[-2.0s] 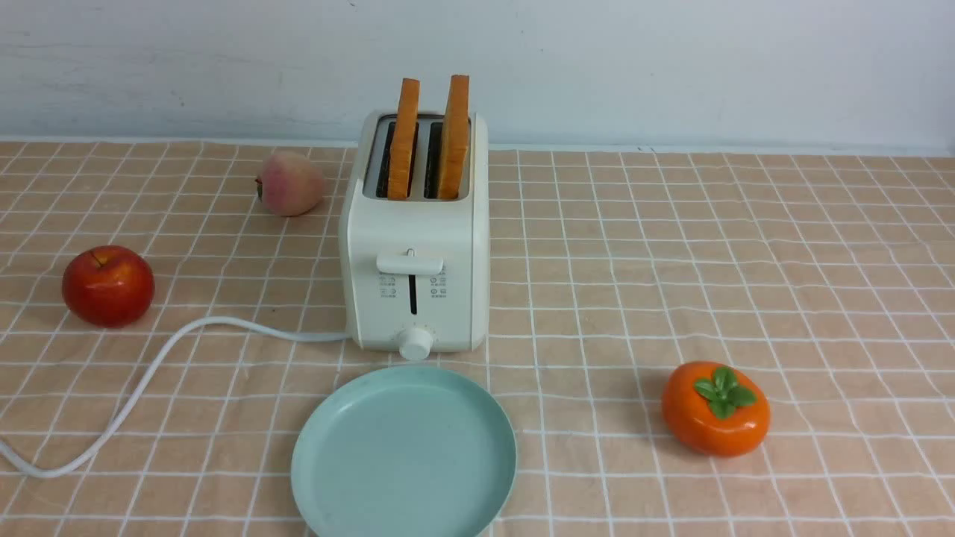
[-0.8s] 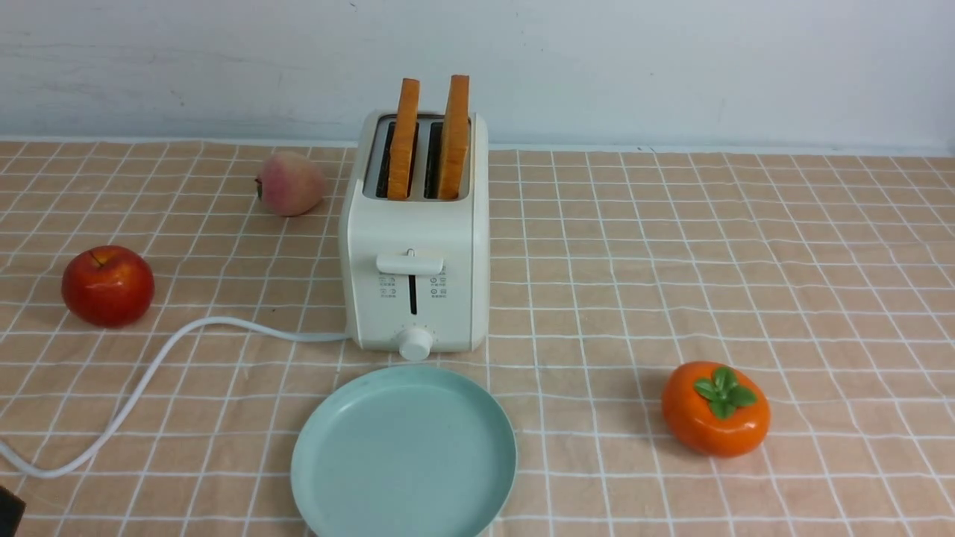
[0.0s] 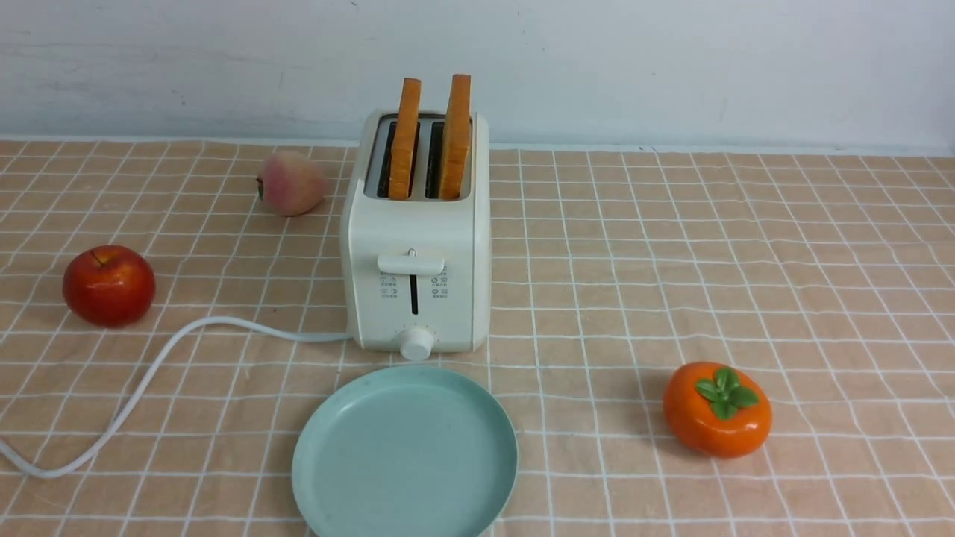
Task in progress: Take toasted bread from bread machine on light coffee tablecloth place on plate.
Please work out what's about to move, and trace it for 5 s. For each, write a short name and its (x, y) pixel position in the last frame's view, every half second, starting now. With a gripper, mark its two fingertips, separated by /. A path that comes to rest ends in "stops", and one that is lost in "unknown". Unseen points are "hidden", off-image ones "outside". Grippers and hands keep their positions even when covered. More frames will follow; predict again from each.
toasted bread slice: (403, 152) (403, 152) (403, 152) (388, 114) (373, 77) (358, 39) (411, 310) (424, 418) (430, 430) (419, 442) (409, 455)
robot's left gripper: outside (32, 281)/(32, 281) (248, 124)/(248, 124) (393, 114)/(437, 113) (402, 160)/(430, 161) outside (394, 350)/(406, 352) (400, 417)/(412, 417) (322, 444)/(366, 458) (182, 384)/(182, 384) (19, 532)/(19, 532)
robot's right gripper: outside outside (930, 443)/(932, 443) (910, 443)/(912, 443) (907, 443)/(912, 443) (906, 435)/(913, 436) (902, 409)/(910, 409) (902, 409)/(910, 409) (904, 419)/(912, 420) (759, 277)/(766, 278) (494, 141)/(528, 140)

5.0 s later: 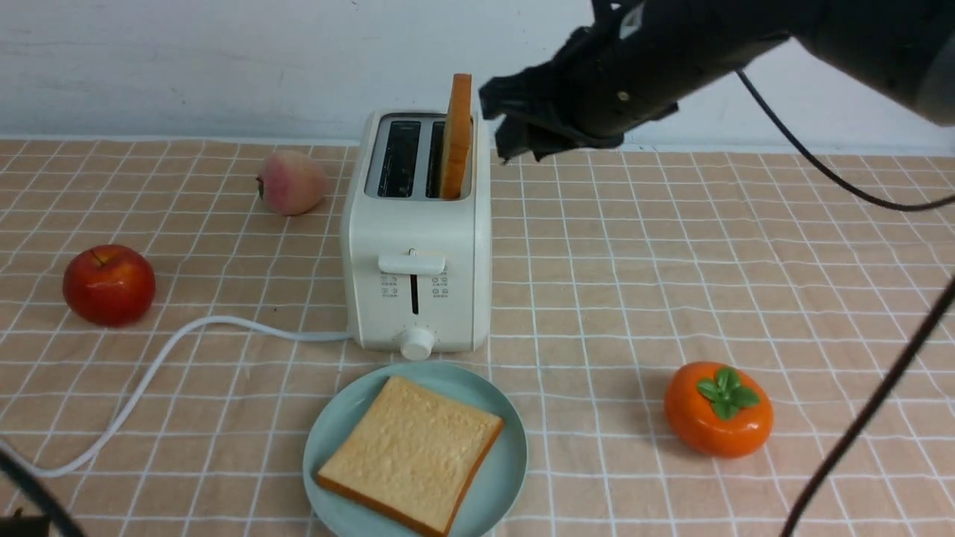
toasted bread slice: (454, 151) (458, 149) (542, 6) (498, 362) (407, 410) (427, 445) stops
robot's left gripper: (19, 532)/(19, 532) outside outside outside outside outside outside outside outside outside outside
robot's right gripper: (494, 141)/(528, 140) (446, 142)/(481, 141) outside (522, 291)/(532, 288) (429, 373)/(438, 374) (476, 365)/(522, 370) (931, 203)/(932, 203) outside outside stops

